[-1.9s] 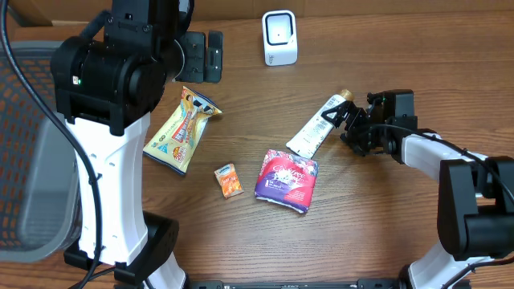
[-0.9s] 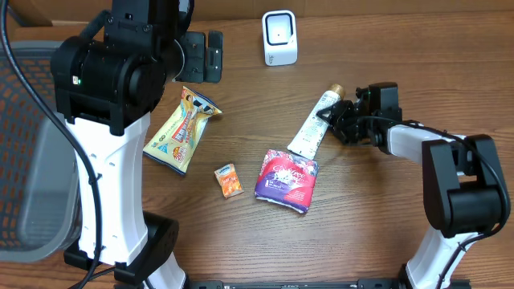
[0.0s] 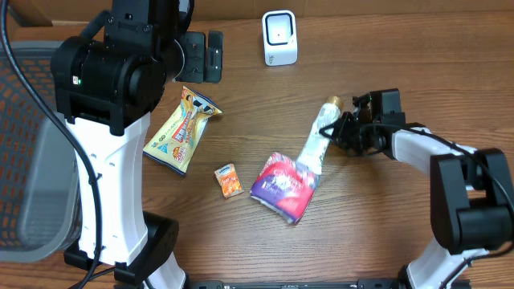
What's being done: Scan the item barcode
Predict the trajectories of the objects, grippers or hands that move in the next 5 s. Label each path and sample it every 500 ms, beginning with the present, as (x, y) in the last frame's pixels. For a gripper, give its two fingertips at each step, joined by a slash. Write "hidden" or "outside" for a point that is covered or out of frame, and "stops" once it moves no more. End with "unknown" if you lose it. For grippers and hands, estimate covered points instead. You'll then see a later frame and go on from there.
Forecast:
white tube with gold cap: (319, 137) (322, 122) (326, 106) (338, 53) (315, 25) (302, 31) (302, 33) (336, 30) (409, 62) (487, 138) (508, 170)
purple and pink liner pack: (284, 187) (282, 192) (279, 198) stops
robot's right gripper: (321, 132)/(322, 132) (321, 120)/(321, 120) (322, 108)/(323, 109) (336, 56)/(337, 56) (315, 25)/(315, 24) (297, 27)/(297, 27) (302, 34)/(302, 33) (324, 40)/(324, 40) (417, 49)/(417, 49) outside (504, 89)/outside

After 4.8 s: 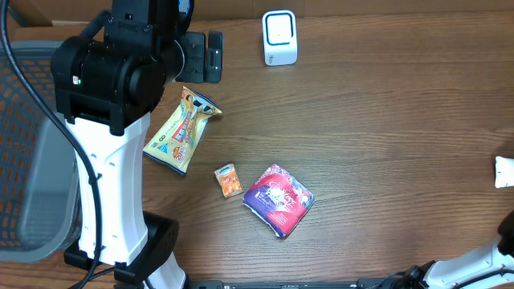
purple and pink liner pack: (278, 200) (278, 200) (278, 200) (277, 193) (276, 176) (275, 160) (314, 112) (308, 118) (271, 162) (265, 171) (265, 173)
robot's right gripper: outside (388, 95)/(413, 115) (334, 181)/(350, 196) (305, 196)/(318, 210) (300, 207)/(301, 208) (297, 164)/(297, 164) (323, 128)/(325, 127) (336, 125)/(338, 125) (267, 203)/(279, 186) (270, 234)/(297, 210) (283, 153)/(321, 157)

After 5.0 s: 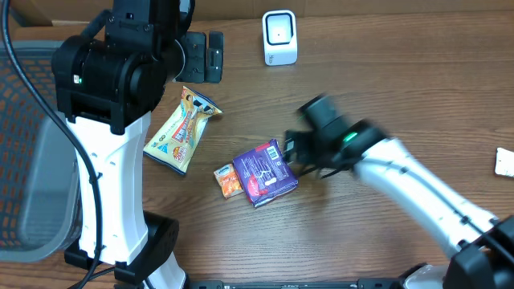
purple and pink liner pack: (265, 173) (265, 173) (265, 172) (264, 172) (267, 175) (276, 175) (297, 172) (311, 152) (314, 109) (316, 31) (316, 4)
robot's right gripper: (283, 153)/(321, 157) (293, 166)/(318, 177) (280, 179)/(301, 195) (274, 170)/(295, 189) (284, 171)/(285, 172) (304, 181)/(305, 181) (333, 163)/(334, 163) (333, 164)/(334, 164) (337, 102)/(339, 102) (324, 41)/(325, 41) (308, 2)/(309, 2)

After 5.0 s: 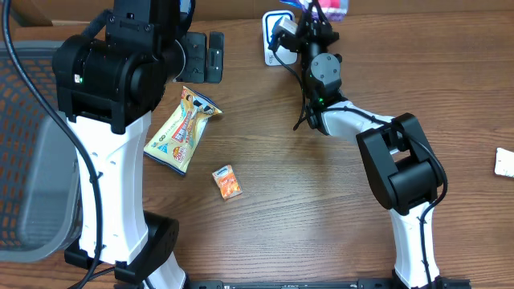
purple and pink liner pack: (316, 4) (310, 8) (303, 13) (299, 15) (320, 22) (440, 53) (483, 131) (490, 145) stops
robot's left gripper: (156, 47)/(213, 51) (156, 47)/(213, 51) (156, 47)/(213, 51) (156, 47)/(213, 51) (156, 47)/(213, 51) (156, 47)/(213, 52) (156, 47)/(213, 52) (156, 47)/(213, 52) (157, 33)/(215, 37) (94, 47)/(153, 35) (77, 57)/(135, 40)
robot's right gripper: (308, 2)/(309, 2) (294, 22)/(295, 21) (297, 17)/(297, 16) (287, 25)/(287, 24) (296, 9)/(296, 8) (454, 68)/(455, 68) (510, 155)/outside (375, 104)/(410, 125) (260, 155)/(290, 163) (224, 130)/(248, 138) (192, 120)/(214, 127)

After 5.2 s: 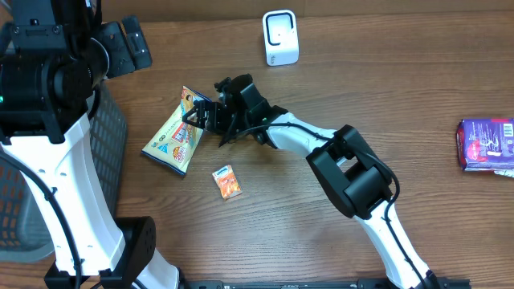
yellow snack bag: (181, 132) (188, 129) (195, 127) (196, 127) (195, 127) (205, 131) (273, 147) (319, 163) (326, 176) (333, 179) (333, 178)
small orange packet: (227, 182) (227, 182) (227, 182) (227, 182) (227, 182) (237, 185) (287, 202) (308, 210) stops
robot's left gripper: (77, 57)/(136, 40) (78, 57)/(136, 40) (78, 58)/(136, 40) (78, 58)/(136, 40) (78, 58)/(136, 40) (79, 58)/(136, 40) (79, 58)/(137, 40) (90, 57)/(147, 40) (94, 57)/(150, 40) (95, 58)/(150, 42) (86, 59)/(143, 42)
robot's right gripper: (183, 120)/(206, 127) (195, 128)/(195, 128) (284, 118)/(284, 118) (209, 112)/(238, 109) (199, 123)/(227, 119) (205, 124)/(205, 124) (296, 137)/(296, 137) (328, 130)/(329, 130) (305, 135)/(342, 143) (290, 170)/(331, 158) (281, 201)/(315, 181)

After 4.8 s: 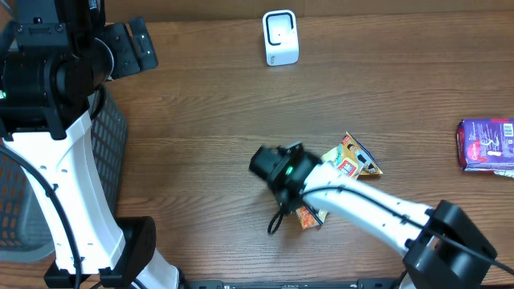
yellow snack bag: (333, 179) (333, 178) (352, 172) (294, 167) (248, 162) (269, 142) (294, 140) (269, 156) (258, 156) (280, 145) (301, 134)
robot's left gripper: (87, 59)/(144, 42) (86, 59)/(142, 42) (86, 59)/(143, 42) (86, 59)/(143, 42) (86, 59)/(143, 43) (86, 59)/(143, 43) (86, 59)/(143, 43) (94, 67)/(149, 52) stops
robot's right gripper: (294, 199)/(329, 181) (280, 201)/(310, 179) (314, 184)/(329, 174) (300, 176)/(300, 176) (242, 151)/(242, 151) (245, 147)/(245, 147) (282, 132)/(282, 132) (246, 156)/(246, 156) (251, 138)/(251, 138) (279, 128)/(279, 128) (329, 103)/(353, 119)

